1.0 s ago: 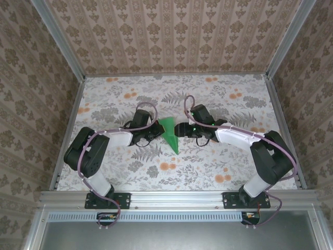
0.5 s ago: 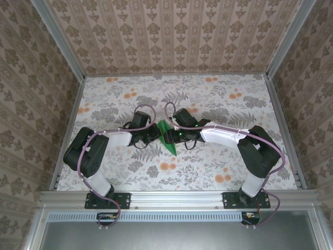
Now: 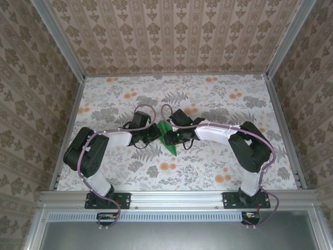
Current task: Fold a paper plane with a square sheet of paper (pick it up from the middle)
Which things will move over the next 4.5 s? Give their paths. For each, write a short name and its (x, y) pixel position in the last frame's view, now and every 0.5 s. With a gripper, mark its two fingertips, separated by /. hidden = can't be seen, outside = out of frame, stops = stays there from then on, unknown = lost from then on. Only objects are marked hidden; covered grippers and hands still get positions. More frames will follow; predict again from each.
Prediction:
green paper plane: (168, 135) (168, 135) (168, 135) (169, 133) (185, 113) stops
robot's left gripper: (160, 134)/(160, 134) (160, 134)/(160, 134) (146, 132)/(153, 127) (129, 139)/(143, 129) (126, 141)/(141, 131) (126, 141)/(141, 132) (111, 133)/(127, 124) (84, 130)/(101, 121) (91, 126)/(109, 121) (97, 121)/(115, 120)
robot's right gripper: (166, 141)/(173, 140) (168, 142)/(173, 141) (170, 140)/(172, 140) (174, 138)/(174, 138) (186, 117)/(187, 117) (187, 119)/(189, 118) (185, 107)/(195, 107) (220, 97)/(239, 102) (233, 112)/(252, 117) (224, 116)/(243, 117)

